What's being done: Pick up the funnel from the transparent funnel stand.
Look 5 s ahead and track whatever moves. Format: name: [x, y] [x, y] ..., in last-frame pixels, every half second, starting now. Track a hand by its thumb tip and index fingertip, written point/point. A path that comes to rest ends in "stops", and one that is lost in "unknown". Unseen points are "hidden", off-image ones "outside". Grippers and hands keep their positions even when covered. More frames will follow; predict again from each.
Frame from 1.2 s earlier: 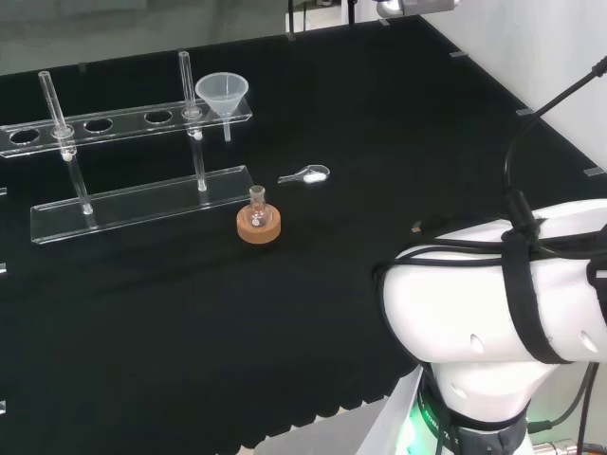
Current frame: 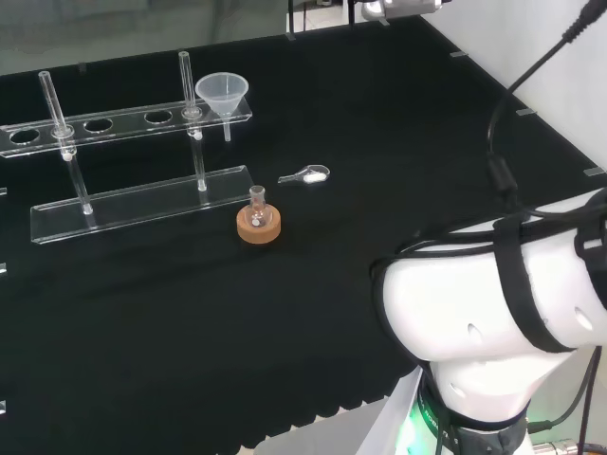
translucent plastic funnel: [223, 97] [223, 97] [223, 97] [223, 97] [223, 97] [223, 97] [223, 97] [223, 97] [223, 95] [221, 82] [221, 57]
robot hand: outside outside [263, 7]/[302, 4] [228, 36]/[275, 21] [198, 79]/[242, 52] [193, 113]/[228, 76] [208, 117]/[224, 81] [218, 118]/[222, 82] [224, 117]/[221, 82] [222, 103]/[219, 69] [220, 81]/[218, 45]

